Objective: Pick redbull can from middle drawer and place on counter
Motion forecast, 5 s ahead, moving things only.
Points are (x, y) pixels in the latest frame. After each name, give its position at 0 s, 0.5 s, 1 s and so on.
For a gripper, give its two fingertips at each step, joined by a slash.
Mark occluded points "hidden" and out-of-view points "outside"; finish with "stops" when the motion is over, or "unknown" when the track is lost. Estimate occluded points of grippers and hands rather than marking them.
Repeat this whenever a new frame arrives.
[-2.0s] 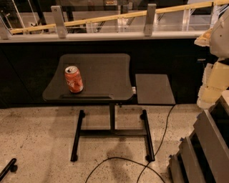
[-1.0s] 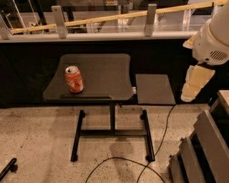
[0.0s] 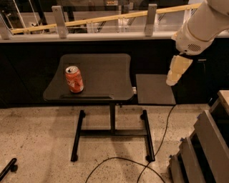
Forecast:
robot gripper: (170, 84)/(172, 38) (160, 83)/(163, 39) (148, 85)/(148, 44) (138, 90)/(135, 48) (132, 90)/(129, 49) (126, 87)/(123, 48) (118, 85)/(116, 47) (110, 86)/(107, 49) (104, 88)/(101, 53) (98, 91)/(95, 56) (97, 92)/(93, 57)

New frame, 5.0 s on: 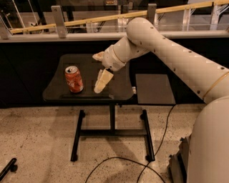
robot gripper: (97, 92)/(93, 57) (96, 88)/(92, 56) (95, 88)/(92, 56) (86, 89)/(87, 58) (76, 89)/(80, 58) (75, 91)/(79, 58) (73, 94)/(78, 59) (73, 94)/(78, 59) (73, 95)/(78, 60) (71, 95)/(76, 61) (68, 92)/(72, 64)

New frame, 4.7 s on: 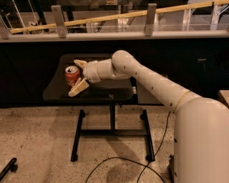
red coke can: (74, 79) (74, 79) (74, 78) (73, 77) (72, 75) (72, 72) (73, 71) (75, 70) (76, 70) stops
robot gripper: (70, 95)/(74, 61) (68, 91)/(71, 65) (66, 87)/(71, 66) (66, 84)/(71, 65) (65, 81)/(71, 64) (65, 78)/(70, 61) (67, 77)/(71, 60) (68, 77)/(72, 60) (70, 77)/(74, 60) stops

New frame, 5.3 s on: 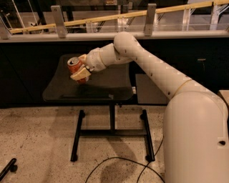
red coke can: (78, 70) (78, 70) (78, 68) (79, 66) (81, 66) (83, 66) (84, 65) (84, 65) (83, 64) (90, 61) (96, 57)
robot gripper: (72, 78)/(76, 60) (72, 77)/(76, 59) (73, 76)/(76, 57) (74, 74)/(76, 56) (78, 74)/(77, 56) (81, 74)/(78, 56) (82, 74)/(78, 55) (82, 73)/(78, 55) (82, 73)/(78, 54) (88, 70)/(84, 51) (95, 67)/(90, 48)

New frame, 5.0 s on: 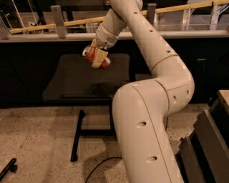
red coke can: (96, 57) (104, 55) (111, 53) (115, 51) (116, 49) (116, 54) (117, 59) (118, 63) (117, 66) (114, 66) (111, 66)
robot gripper: (95, 67)/(90, 48) (102, 65)/(98, 46) (109, 63)/(105, 43) (114, 60)/(109, 41) (114, 59)/(109, 40) (115, 64)/(109, 45) (118, 69)/(110, 51) (120, 73)/(110, 56) (120, 76)/(110, 59) (117, 76)/(107, 59) (114, 76)/(104, 59)

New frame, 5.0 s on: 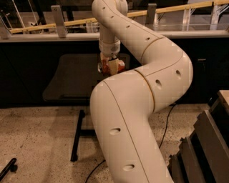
red coke can: (111, 66) (106, 68) (102, 69) (100, 71) (100, 72) (101, 73) (102, 76) (102, 76) (102, 76) (101, 75) (100, 75)
robot gripper: (114, 76)/(104, 59) (110, 78)/(99, 61) (106, 79)/(94, 62) (106, 80)/(92, 65) (106, 81)/(92, 66) (107, 81)/(93, 67) (107, 84)/(94, 71) (107, 84)/(94, 71) (108, 85)/(93, 70) (109, 85)/(91, 69) (112, 86)/(89, 69)

